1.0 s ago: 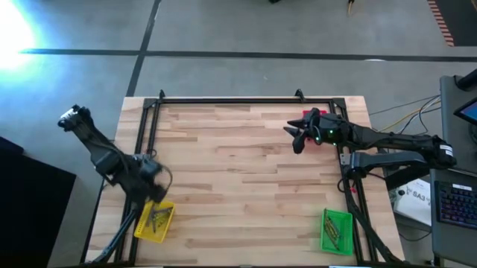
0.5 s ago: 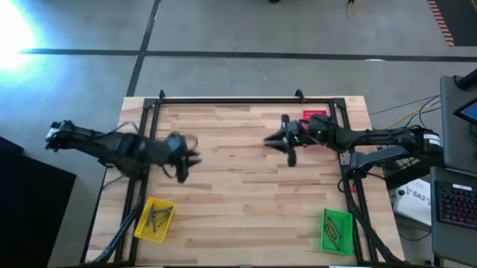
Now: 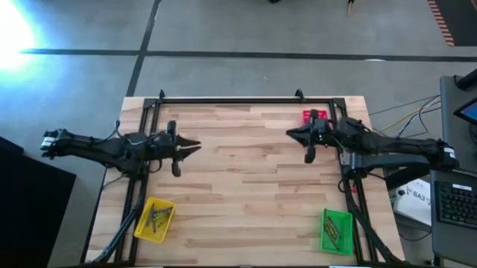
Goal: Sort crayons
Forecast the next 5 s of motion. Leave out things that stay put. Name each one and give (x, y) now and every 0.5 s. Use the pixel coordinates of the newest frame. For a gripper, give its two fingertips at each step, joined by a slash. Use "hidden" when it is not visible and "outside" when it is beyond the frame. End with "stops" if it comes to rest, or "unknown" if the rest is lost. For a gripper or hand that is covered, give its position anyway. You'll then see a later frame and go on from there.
robot's left gripper: (201, 143)/(201, 146) (190, 146)/(191, 148) (186, 148)/(186, 150) (183, 148)/(183, 150) (185, 152)/(185, 154) (184, 151)/(185, 153) (185, 151)/(185, 153) (187, 149)/(187, 151) (186, 161)/(186, 163) (189, 159)/(189, 161) (189, 159)/(189, 161)
robot's right gripper: (285, 134)/(285, 133) (291, 136)/(291, 136) (298, 140)/(298, 139) (299, 141)/(299, 141) (298, 144)/(298, 144) (305, 148)/(305, 148) (301, 152)/(300, 152) (300, 153)/(300, 153) (301, 148)/(301, 147) (301, 148)/(301, 147) (299, 151)/(299, 151)

